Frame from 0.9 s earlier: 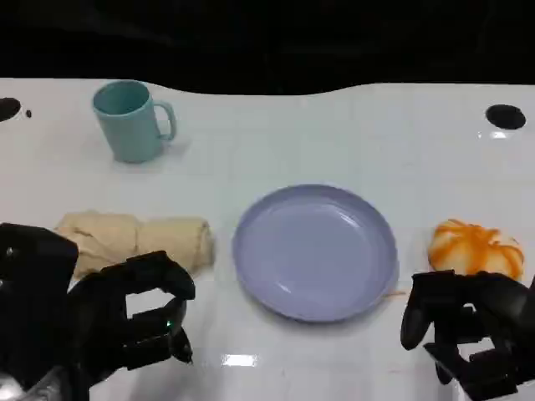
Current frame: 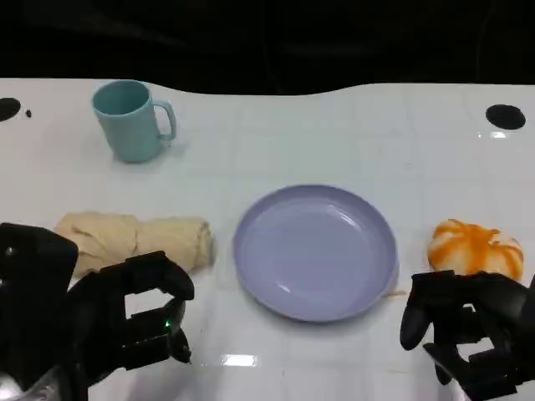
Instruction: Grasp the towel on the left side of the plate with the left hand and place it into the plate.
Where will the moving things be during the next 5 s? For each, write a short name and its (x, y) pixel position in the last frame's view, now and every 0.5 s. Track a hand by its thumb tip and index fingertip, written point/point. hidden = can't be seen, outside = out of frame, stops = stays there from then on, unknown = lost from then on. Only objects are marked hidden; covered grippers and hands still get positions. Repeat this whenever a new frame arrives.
rolled beige towel: (132, 245) (132, 245) (132, 245) (132, 245) (129, 242) (125, 244) (129, 239) (166, 225) (245, 214) (285, 231) (300, 248)
left black robot hand: (180, 300)/(190, 297) (187, 302)/(195, 259) (190, 301)/(198, 222) (150, 273)/(164, 189) (143, 265)/(159, 204) (137, 263)/(154, 218) (140, 259)/(154, 214) (174, 250)/(188, 201) (244, 244)/(268, 190) (279, 256)/(312, 206) (285, 266)/(330, 194)
right black robot hand: (423, 345)/(407, 348) (420, 346)/(404, 348) (418, 347)/(401, 349) (414, 344)/(396, 348) (413, 347)/(396, 350) (413, 349)/(395, 352) (413, 350)/(396, 353) (414, 352)/(397, 354) (415, 357)/(398, 358) stops

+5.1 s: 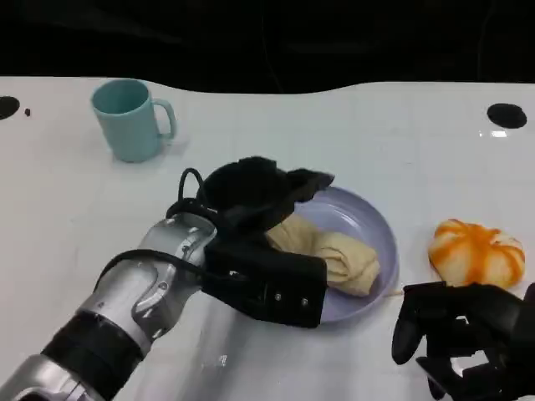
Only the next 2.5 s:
left black robot hand: (284, 264)/(333, 178) (262, 249)/(304, 157) (257, 249)/(280, 212) (204, 270)/(227, 268) (193, 294)/(207, 289) (193, 294)/(206, 288)

